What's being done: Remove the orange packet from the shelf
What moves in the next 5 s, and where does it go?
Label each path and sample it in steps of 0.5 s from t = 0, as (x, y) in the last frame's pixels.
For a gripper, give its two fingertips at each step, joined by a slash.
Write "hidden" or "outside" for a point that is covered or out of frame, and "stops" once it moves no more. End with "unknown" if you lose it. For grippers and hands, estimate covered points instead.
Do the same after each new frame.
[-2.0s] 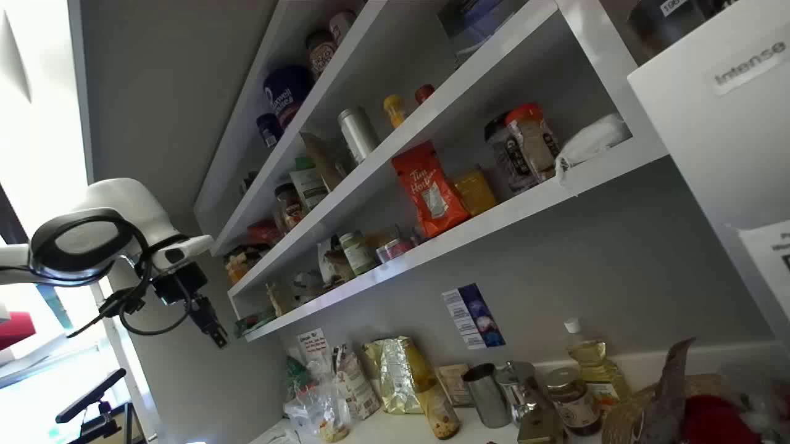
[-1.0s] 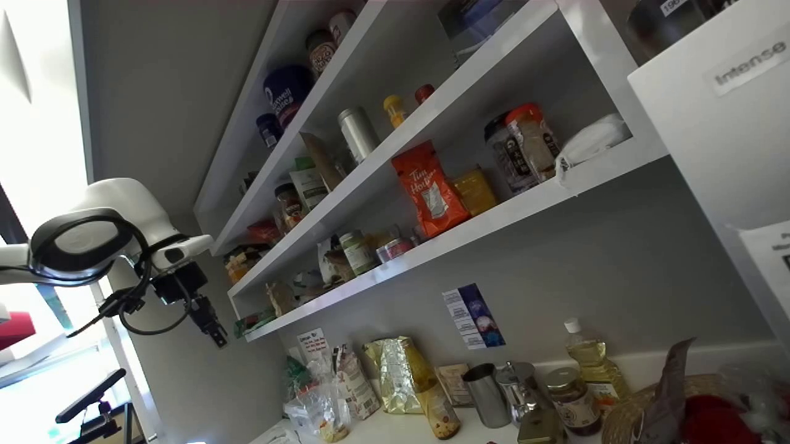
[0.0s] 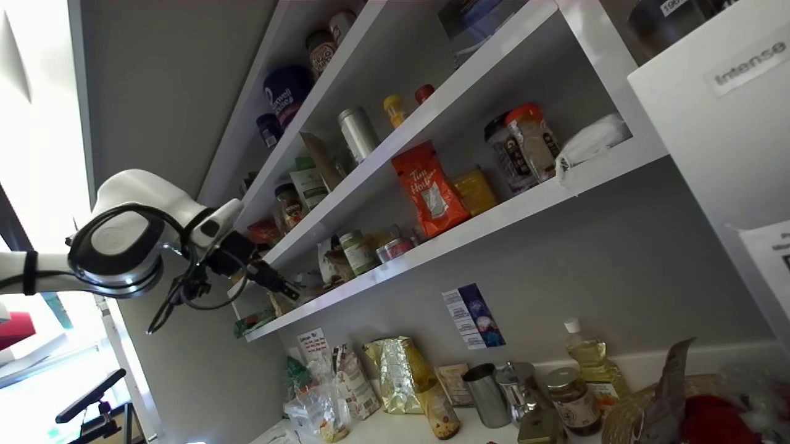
orange coffee packet: (430, 190) (430, 190) (430, 190) (430, 190) (429, 190) (428, 191) (419, 192) (365, 216) (306, 301) (267, 358) (283, 375)
gripper: (303, 298)/(300, 294) (378, 238)/(370, 244) (410, 201)/(397, 213) (424, 197)/(408, 210) (435, 196)/(422, 207) (433, 197)/(430, 200) (420, 197)/(419, 198) (365, 220)/(365, 221) (302, 305)/(301, 305) (264, 362)/(263, 362) (280, 378)/(279, 378)

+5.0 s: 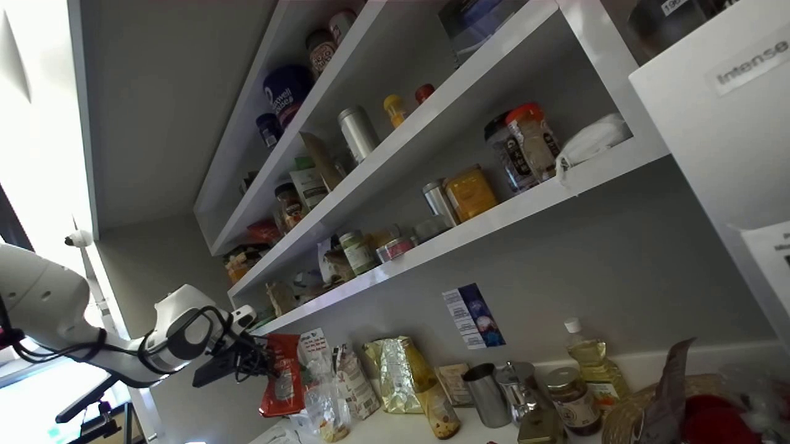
orange coffee packet: (283, 375) (287, 395) (288, 405) (291, 412) stops
gripper: (280, 378)/(279, 378) (285, 397)/(283, 397) (286, 407)/(285, 407) (288, 414)/(286, 415) stops

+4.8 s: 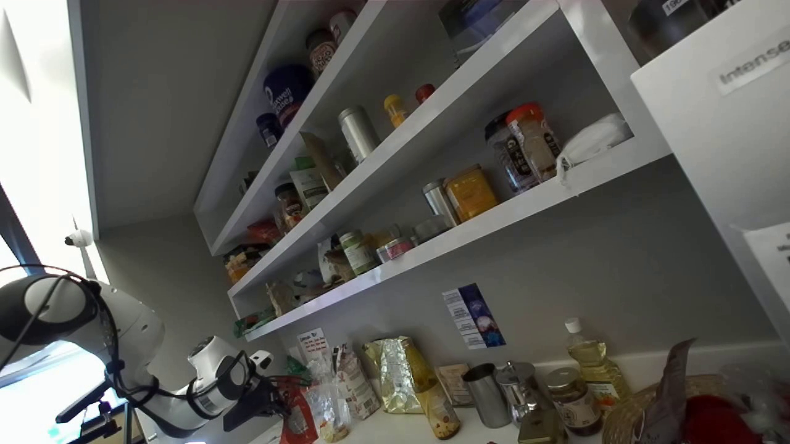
orange coffee packet: (294, 416) (294, 416) (294, 416) (294, 416) (294, 416) (296, 419) (300, 426) (304, 432) (307, 436) stops
gripper: (290, 415)/(289, 416) (291, 415)/(289, 416) (291, 415)/(289, 416) (291, 415)/(289, 416) (291, 415)/(289, 416) (290, 420)/(289, 421) (295, 427)/(294, 428) (300, 433)/(299, 433) (303, 438)/(302, 439) (309, 439)/(300, 443) (308, 436)/outside

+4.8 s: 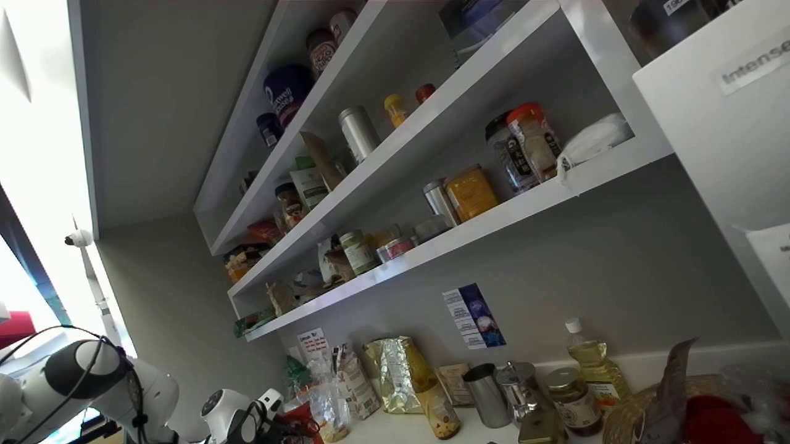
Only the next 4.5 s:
gripper: (309, 437)/outside (296, 431)/(274, 442) (271, 420)/(246, 430) (269, 407)/(245, 419) (276, 384)/(256, 396) stops

